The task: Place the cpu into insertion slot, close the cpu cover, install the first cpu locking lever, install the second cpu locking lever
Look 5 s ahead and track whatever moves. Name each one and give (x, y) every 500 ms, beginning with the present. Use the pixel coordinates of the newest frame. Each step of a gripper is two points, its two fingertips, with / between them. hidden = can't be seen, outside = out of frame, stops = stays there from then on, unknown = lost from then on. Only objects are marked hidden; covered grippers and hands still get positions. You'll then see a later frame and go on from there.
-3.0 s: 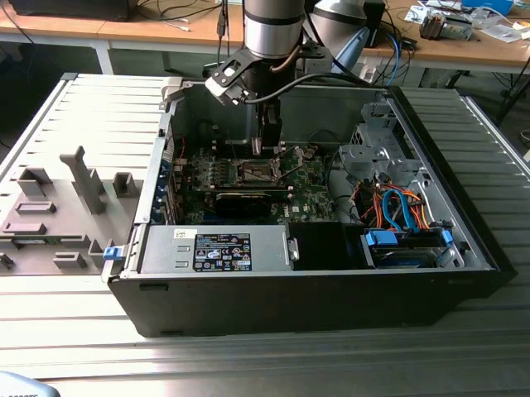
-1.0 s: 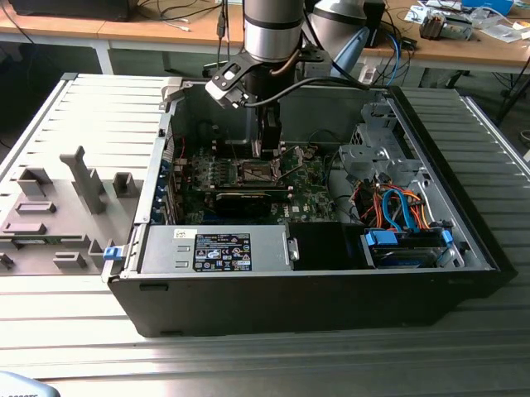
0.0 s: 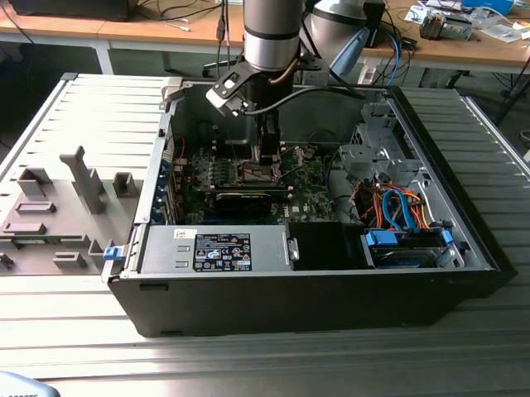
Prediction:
gripper: (265, 166)/(263, 151) (265, 167)/(263, 151) (265, 167)/(263, 151) (265, 167)/(262, 152) (264, 168)/(262, 153) (264, 169)/(262, 154) (263, 170)/(261, 155) (262, 170)/(260, 155) (261, 171)/(259, 156) (259, 173)/(257, 158) (258, 176)/(256, 161)

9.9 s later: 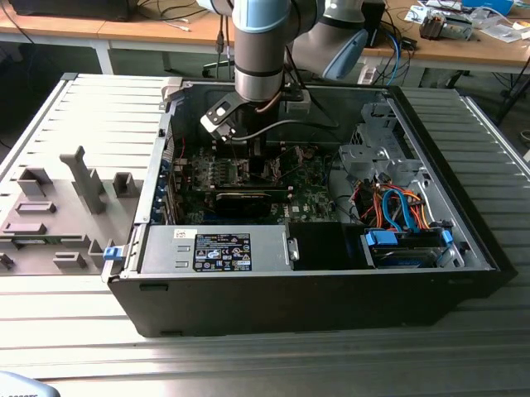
gripper: (255, 182)/(255, 167) (255, 182)/(255, 166) (255, 183)/(255, 165) (256, 181)/(255, 164) (256, 178)/(255, 161) (256, 176)/(255, 167) (256, 172)/(256, 172) stops

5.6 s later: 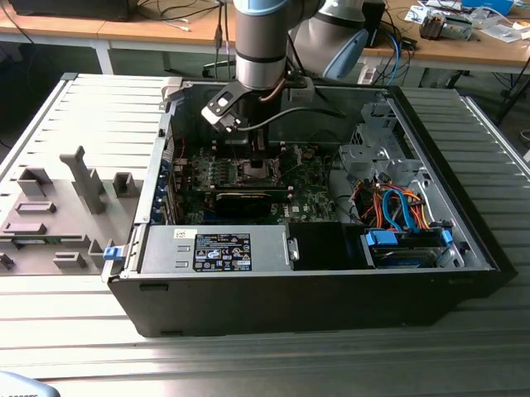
gripper: (257, 168)/(256, 168) (257, 166)/(257, 165) (257, 164)/(257, 164) (257, 162)/(257, 162) (257, 160)/(257, 160) (257, 158)/(257, 158) (258, 154)/(258, 154) (258, 150)/(258, 150) (258, 147)/(258, 147) (258, 143)/(258, 142) (258, 143)/(258, 142)

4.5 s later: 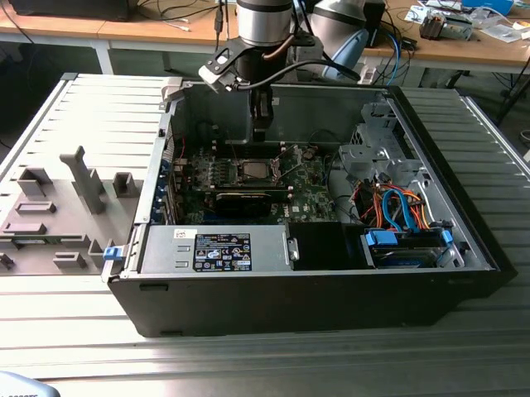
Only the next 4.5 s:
gripper: (258, 143)/(258, 142) (258, 143)/(258, 142) (258, 143)/(258, 142) (260, 143)/(260, 143) (264, 143)/(264, 143) (268, 143)/(268, 143) (271, 143)/(271, 143) (272, 143)/(272, 143) stops

